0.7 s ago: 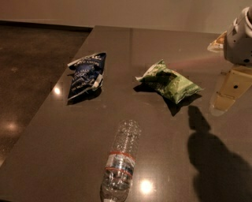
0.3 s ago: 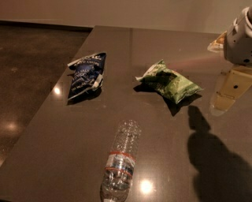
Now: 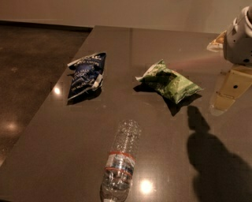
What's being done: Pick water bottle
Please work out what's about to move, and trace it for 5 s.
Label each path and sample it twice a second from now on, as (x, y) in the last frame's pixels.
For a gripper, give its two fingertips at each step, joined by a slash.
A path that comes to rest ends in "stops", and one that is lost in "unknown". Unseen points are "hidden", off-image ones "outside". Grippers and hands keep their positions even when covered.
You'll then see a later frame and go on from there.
clear plastic water bottle: (120, 162) (120, 162) (120, 162) (120, 162) (120, 162) (120, 162) (118, 162) (116, 157) (116, 142) (123, 123) (124, 108)
robot gripper: (208, 48)/(215, 114) (187, 52)/(203, 118) (160, 62)/(186, 127) (129, 80)/(168, 143) (106, 101)/(157, 159) (101, 113)/(154, 165) (105, 124)/(144, 162) (114, 127)/(137, 152) (124, 115)/(141, 136) (136, 100)/(154, 120) (141, 90)/(156, 109)

